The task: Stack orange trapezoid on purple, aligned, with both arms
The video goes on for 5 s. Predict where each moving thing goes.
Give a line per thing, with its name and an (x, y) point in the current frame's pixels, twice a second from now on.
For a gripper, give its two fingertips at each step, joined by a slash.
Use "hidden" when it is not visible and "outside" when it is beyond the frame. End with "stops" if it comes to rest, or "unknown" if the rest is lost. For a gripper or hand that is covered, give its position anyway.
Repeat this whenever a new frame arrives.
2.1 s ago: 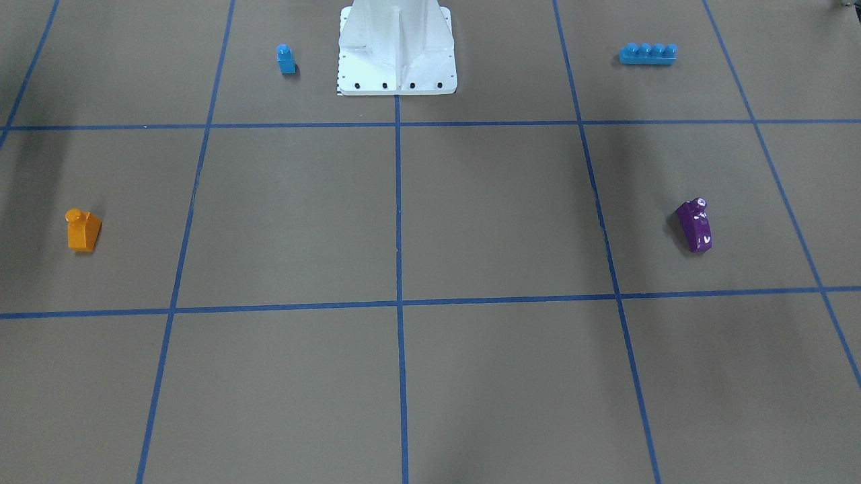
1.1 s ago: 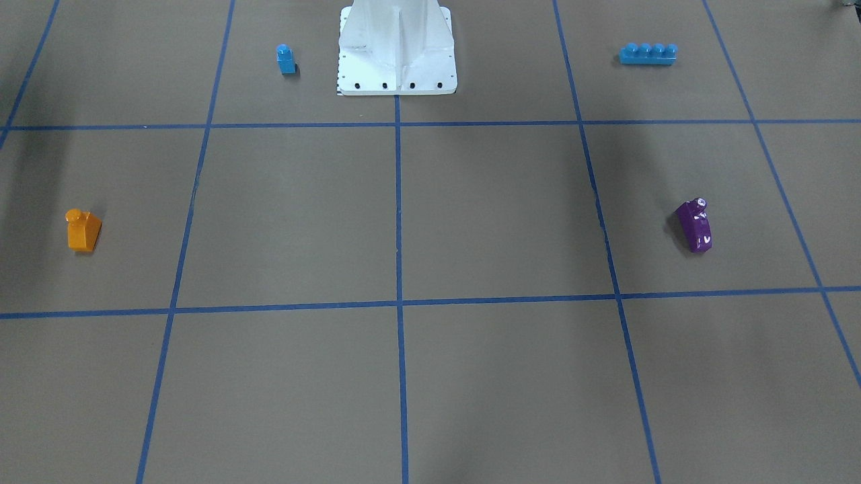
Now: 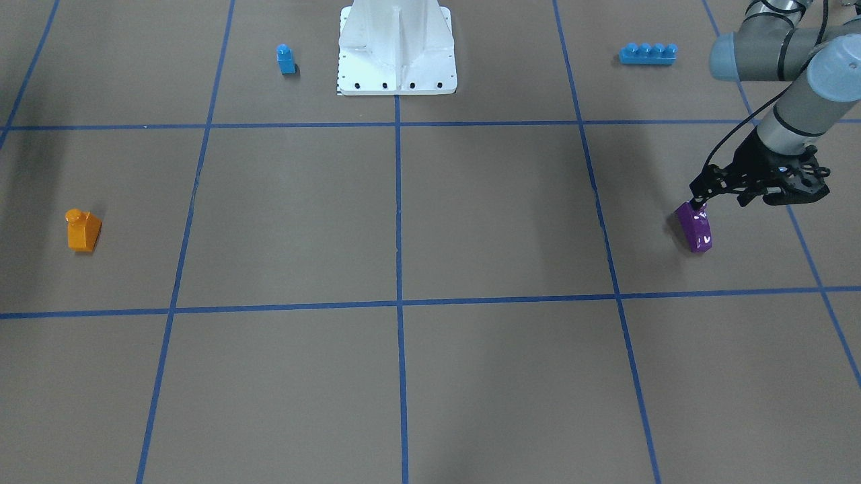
purple trapezoid block: (694, 226) (694, 226) (694, 226) (694, 226) (692, 226) (632, 227) (564, 229) (496, 231) (444, 250) (402, 268) (390, 268)
robot's left gripper: (739, 205)/(695, 208) (720, 208)/(678, 213) (717, 213)/(678, 217) (704, 216)/(673, 218) (694, 217)/(678, 218) (672, 212)/(656, 209) (607, 223)/(589, 216) (514, 226)/(498, 216) (440, 254)/(425, 244) (419, 264)/(406, 254) (406, 263)/(393, 253)

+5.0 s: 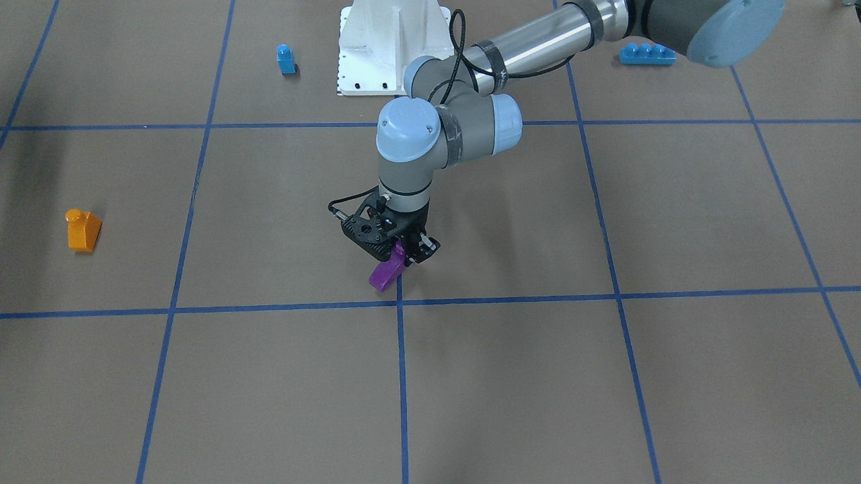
robot's left gripper: (408, 263)/(395, 253) (403, 268)/(383, 253) (408, 277)/(377, 254) (416, 280)/(375, 252) (454, 282)/(404, 253) (523, 286)/(469, 257) (537, 283)/(483, 254) (541, 284)/(487, 255) (541, 283)/(487, 254) (541, 282)/(487, 253) (557, 277)/(503, 249)
robot's right gripper: outside outside outside outside outside (57, 218)/(6, 219) (89, 225)/(38, 228) (95, 234)/(45, 236) (100, 233)/(51, 235) (98, 237)/(70, 238) (99, 241)/(80, 242)

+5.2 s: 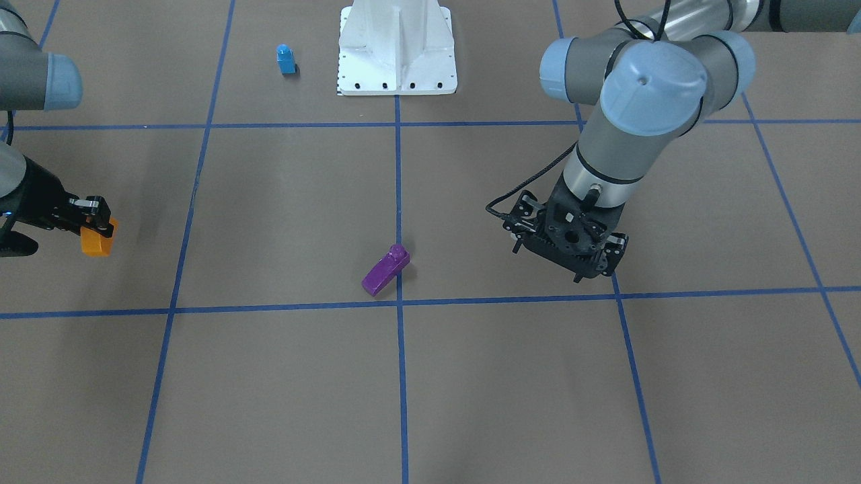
orange trapezoid block: (97, 237) (235, 252) (364, 266) (374, 267) (383, 267) (390, 267) (388, 265) (387, 262) stops
robot's left gripper: (574, 278)/(519, 251) (669, 284)/(611, 258) (755, 275)/(695, 253) (771, 266)/(711, 245) stops
robot's right gripper: (109, 241)/(90, 242) (237, 262)/(216, 260) (383, 269)/(363, 261) (403, 269)/(387, 257) (400, 269)/(386, 257) (408, 274)/(394, 262) (409, 268)/(395, 256) (401, 271)/(387, 258) (401, 265)/(388, 252) stops

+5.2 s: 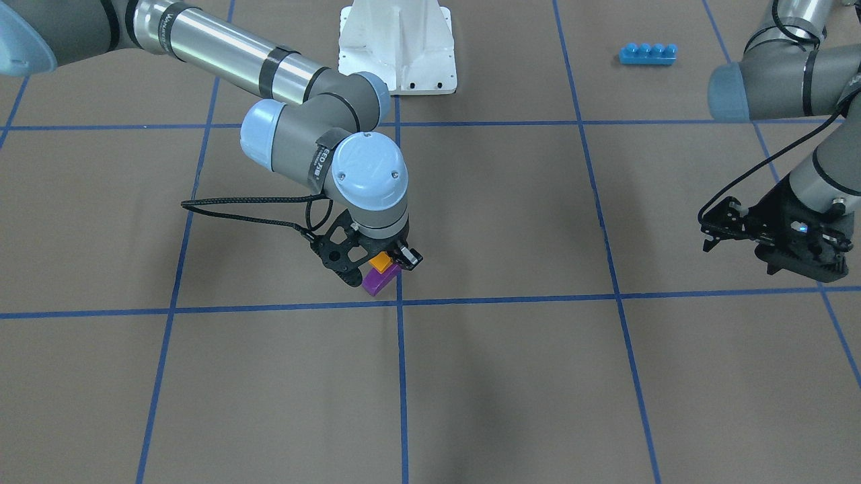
robot's left gripper: (766, 269)/(707, 248) (766, 270)/(707, 248) (766, 269)/(707, 248) (767, 269)/(708, 248) (767, 269)/(708, 248) (767, 270)/(708, 248) (766, 270)/(707, 249) (766, 270)/(707, 249) (765, 270)/(706, 249) (765, 270)/(707, 248) (797, 265)/(737, 243)
robot's right gripper: (397, 264)/(384, 252) (398, 263)/(385, 250) (398, 262)/(385, 250) (396, 263)/(383, 251) (396, 263)/(382, 251) (397, 261)/(383, 249) (397, 262)/(384, 250) (396, 262)/(383, 250) (408, 267)/(377, 240) (410, 253)/(367, 221) (281, 220)/(226, 200)

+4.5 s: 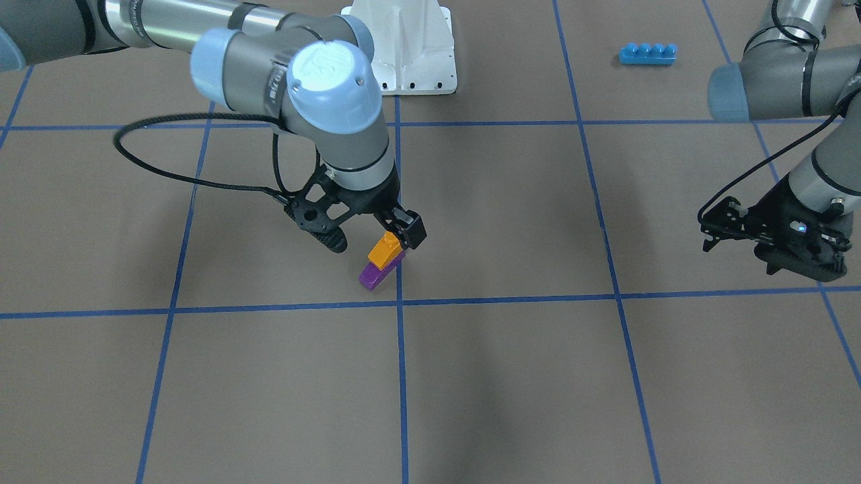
robot's left gripper: (765, 270)/(707, 248) (804, 264)/(744, 242) outside/(850, 212) outside outside outside stops
robot's right gripper: (405, 249)/(362, 217) (264, 220)/(208, 202) (23, 229)/outside outside outside outside outside outside stops

